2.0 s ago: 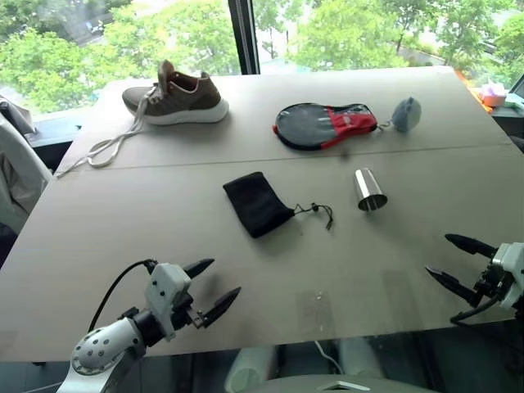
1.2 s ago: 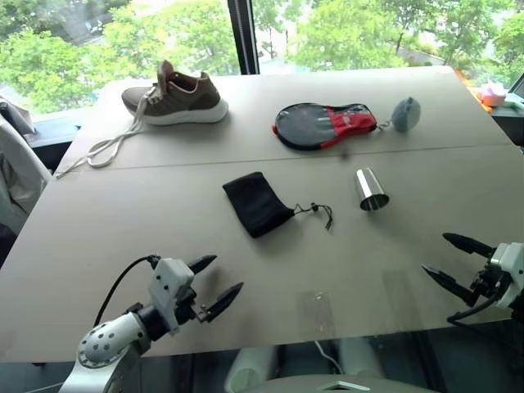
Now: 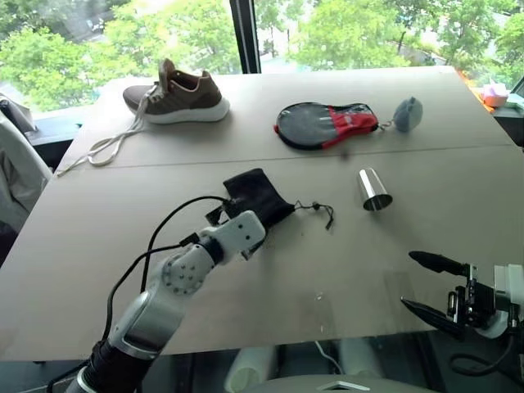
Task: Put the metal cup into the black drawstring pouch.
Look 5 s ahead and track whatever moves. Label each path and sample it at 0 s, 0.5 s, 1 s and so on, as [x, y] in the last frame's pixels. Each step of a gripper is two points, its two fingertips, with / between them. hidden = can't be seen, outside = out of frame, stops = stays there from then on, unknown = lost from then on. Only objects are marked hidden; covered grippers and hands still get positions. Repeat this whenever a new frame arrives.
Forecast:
metal cup: [372, 190] [372, 190] [372, 190] [372, 190] [372, 190] [372, 190] [360, 174] [327, 144] [334, 191] [323, 170] [321, 168]
black drawstring pouch: [259, 201] [258, 196] [258, 192] [257, 185] [261, 170] [271, 168] [284, 164] [297, 165] [295, 166] [287, 154] [289, 154]
left gripper: [243, 198]/[271, 223] [241, 193]/[263, 217] [239, 183]/[264, 208] [250, 188]/[265, 196] [255, 170]/[261, 174] [262, 167]/[266, 171] [274, 165]/[278, 170] [292, 165]/[295, 170] [314, 172]/[316, 177] [314, 182]/[316, 186] [318, 179]/[320, 183]
right gripper: [409, 254]/[400, 299] [409, 256]/[400, 300] [410, 258]/[400, 300] [413, 248]/[398, 287] [423, 181]/[393, 214] [398, 180]/[380, 202] [374, 166]/[367, 178] [347, 133]/[341, 146] [344, 179]/[341, 188] [332, 156]/[329, 168] [331, 160]/[327, 168]

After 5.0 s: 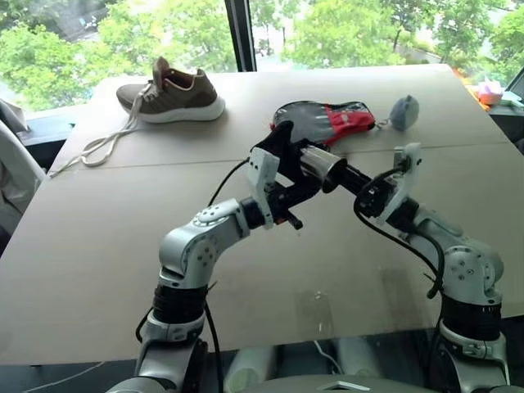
metal cup: [321, 168] [329, 179] [328, 179] [335, 167] [308, 173] [321, 142] [324, 153] [326, 164] [328, 165] [332, 150] [326, 155]
black drawstring pouch: [289, 154] [273, 144] [272, 156] [281, 147] [292, 162] [321, 170] [312, 161] [303, 152] [297, 139] [291, 135] [303, 145]
left gripper: [318, 179]/[320, 183] [307, 159]/[309, 164] [302, 170]/[305, 174] [292, 162]/[296, 165] [316, 187]/[318, 191] [333, 185]/[335, 189] [331, 179]/[333, 183] [329, 172]/[330, 177] [323, 169]/[325, 173] [323, 165]/[325, 169] [323, 171]/[325, 174]
right gripper: [331, 160]/[327, 168] [344, 170]/[338, 179] [342, 167]/[337, 177] [351, 156]/[346, 166] [321, 155]/[321, 166] [344, 132]/[336, 142] [343, 143]/[337, 153] [343, 153]/[337, 164] [342, 153]/[338, 165] [347, 150]/[342, 157] [341, 138]/[337, 150]

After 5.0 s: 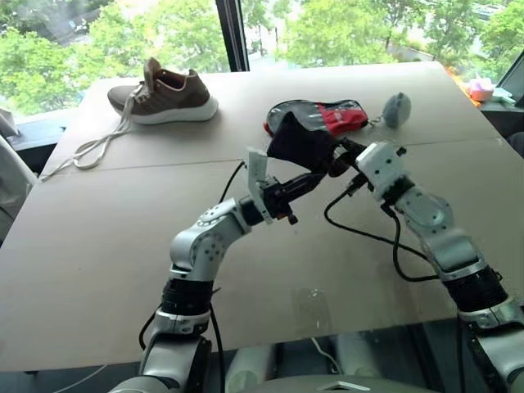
black drawstring pouch: [303, 145] [303, 133] [318, 139] [314, 139] [316, 138] [327, 140] [311, 173] [314, 180] [323, 198] [324, 208] [323, 209]
left gripper: [323, 171]/[325, 174] [323, 166]/[324, 170] [333, 164]/[335, 167] [346, 145]/[347, 149] [344, 155]/[346, 160] [340, 154]/[341, 158] [327, 155]/[330, 159] [313, 166]/[315, 170] [325, 191]/[325, 196] [326, 197]/[337, 218] [291, 176]/[308, 205]
right gripper: [341, 138]/[337, 150] [335, 138]/[330, 146] [343, 137]/[338, 146] [337, 129]/[332, 138] [337, 142]/[332, 150] [345, 137]/[339, 146] [347, 150]/[338, 160] [360, 157]/[351, 166] [378, 160]/[369, 167] [378, 210]/[371, 219] [372, 214]/[366, 222]

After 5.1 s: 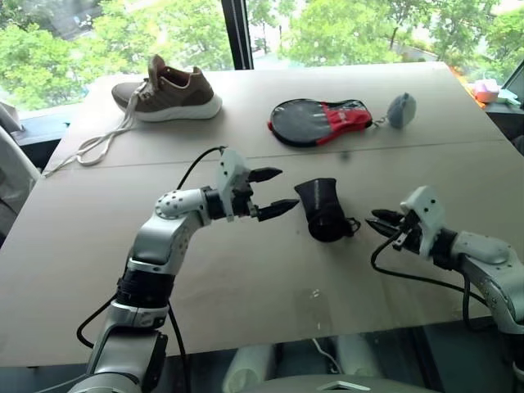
black drawstring pouch: [323, 209] [323, 209] [327, 206] [344, 191] [348, 170] [343, 147] [341, 147] [337, 147] [336, 147] [332, 145] [321, 148]
left gripper: [283, 171]/[300, 201] [278, 174]/[295, 203] [279, 179]/[295, 208] [282, 184]/[298, 213] [280, 190]/[297, 218] [279, 190]/[296, 218] [279, 192]/[296, 219] [277, 196]/[295, 222] [280, 190]/[298, 218] [306, 152]/[326, 182] [327, 78]/[355, 115]
right gripper: [371, 211]/[365, 219] [363, 215]/[359, 220] [366, 210]/[363, 213] [398, 180]/[391, 189] [409, 191]/[389, 212] [410, 185]/[385, 191] [383, 165]/[359, 170] [372, 169]/[363, 174] [370, 165]/[365, 168] [365, 99]/[362, 103] [350, 60]/[347, 64]

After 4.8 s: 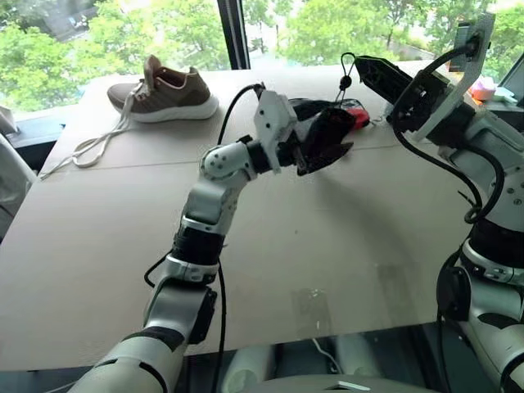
black drawstring pouch: [325, 140] [316, 155] [308, 160] [306, 166] [308, 155] [310, 157] [310, 165] [307, 158] [304, 150] stops
left gripper: [330, 111]/[354, 142] [325, 52]/[356, 91] [329, 65]/[356, 96] [335, 77]/[347, 91] [333, 103]/[339, 112] [328, 121]/[334, 131] [324, 130]/[329, 140] [290, 162]/[302, 173] [255, 197]/[272, 211] [239, 198]/[261, 212] [231, 186]/[257, 200]
right gripper: [357, 56]/[355, 61] [343, 62]/[340, 66] [334, 57]/[331, 62] [332, 59]/[330, 64] [358, 16]/[355, 18] [377, 0]/[373, 0] [388, 3]/[381, 6] [382, 54]/[375, 58] [376, 106]/[370, 111] [363, 137]/[356, 143] [342, 152]/[335, 162]

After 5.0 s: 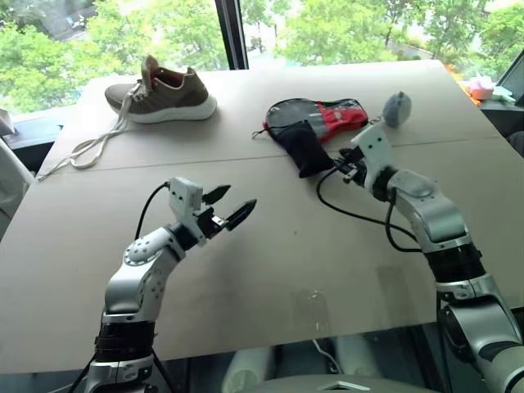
black drawstring pouch: [304, 148] [299, 147] [296, 147] [297, 147] [296, 147] [296, 147] [294, 147] [322, 169] [360, 206] [375, 213] [373, 205]
left gripper: [231, 185]/[257, 199] [232, 187]/[258, 200] [232, 187]/[258, 200] [231, 187]/[257, 200] [233, 187]/[258, 200] [235, 187]/[260, 201] [236, 187]/[261, 201] [237, 183]/[261, 201] [238, 178]/[261, 199] [259, 163]/[270, 192] [285, 169]/[280, 205]
right gripper: [340, 150]/[332, 160] [320, 155]/[309, 169] [305, 158]/[295, 173] [314, 165]/[303, 177] [315, 164]/[301, 177] [315, 162]/[300, 174] [309, 156]/[298, 165] [336, 171]/[329, 183] [383, 201]/[377, 221] [420, 211]/[414, 236] [420, 199]/[416, 227]

